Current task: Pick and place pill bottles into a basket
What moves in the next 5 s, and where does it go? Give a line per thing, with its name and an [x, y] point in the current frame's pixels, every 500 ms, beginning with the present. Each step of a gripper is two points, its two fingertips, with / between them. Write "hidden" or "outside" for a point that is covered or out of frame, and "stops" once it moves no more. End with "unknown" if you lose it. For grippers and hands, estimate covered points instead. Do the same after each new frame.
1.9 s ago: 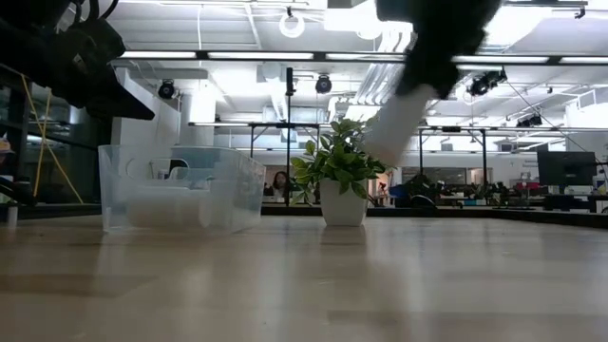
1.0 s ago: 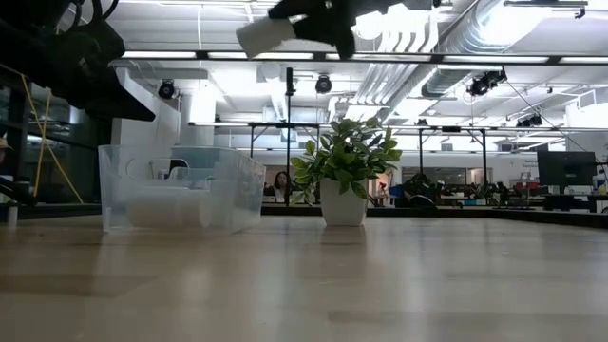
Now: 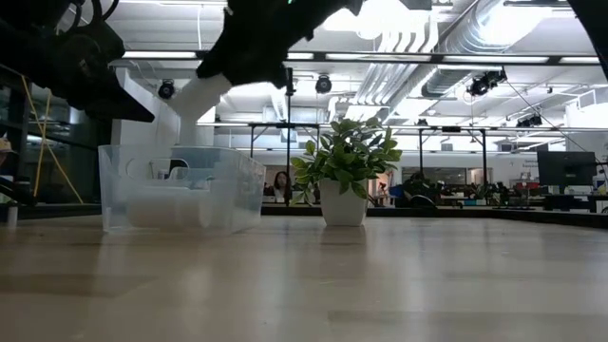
white pill bottle: [199, 96] [188, 138] [180, 154] [173, 163] [165, 173] stops
robot's right gripper: [201, 75]/[210, 85] [188, 117]/[198, 126] [192, 125]/[201, 133] [193, 126]/[204, 136] [198, 130]/[206, 136] [228, 109]/[237, 121] [349, 100]/[348, 118] [383, 19]/[379, 42] outside outside outside

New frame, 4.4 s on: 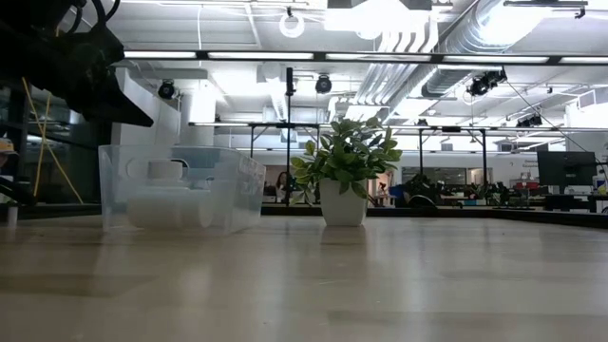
white pill bottle: hidden hidden hidden hidden hidden hidden hidden hidden [493, 184] [374, 162] [286, 105]
robot's right gripper: outside outside outside outside outside outside outside outside [555, 185]/[545, 175] [382, 150]/[382, 151] [296, 104]/[297, 108]

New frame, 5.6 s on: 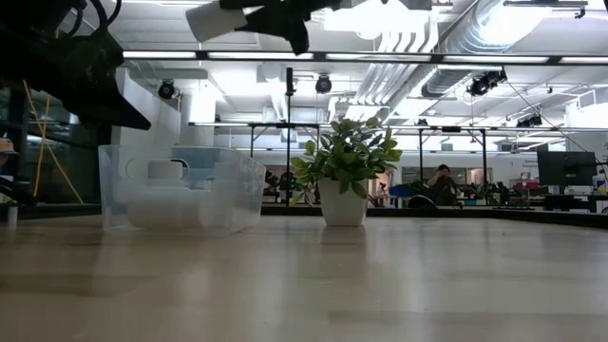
white pill bottle: [218, 18] [206, 45] [200, 89] [197, 135] [203, 158] [209, 171] [196, 178] stops
robot's left gripper: [149, 126]/[149, 125] [148, 127]/[149, 126] [148, 127]/[149, 126] [149, 127]/[149, 125] [148, 128]/[149, 126] [148, 128]/[149, 125] [149, 127]/[149, 125] [149, 127]/[150, 125] [165, 95]/[165, 93] [172, 50]/[171, 48] [171, 59]/[170, 57]
robot's right gripper: [225, 9]/[232, 26] [211, 30]/[220, 46] [211, 74]/[219, 89] [203, 117]/[211, 130] [209, 141]/[216, 150] [211, 146]/[221, 158] [201, 112]/[215, 127] [286, 27]/[286, 34] [396, 31]/[396, 31] [449, 55]/[449, 55] [458, 61]/[458, 61]

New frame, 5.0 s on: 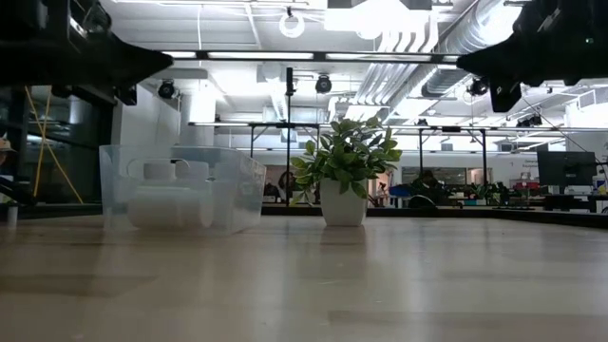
robot's left gripper: [171, 59]/[170, 57] [160, 66]/[159, 64] [157, 77]/[155, 75] [160, 87]/[158, 82] stops
robot's right gripper: [458, 61]/[458, 61] [462, 61]/[462, 61] [463, 89]/[463, 89] [466, 109]/[466, 109] [461, 123]/[461, 123] stops

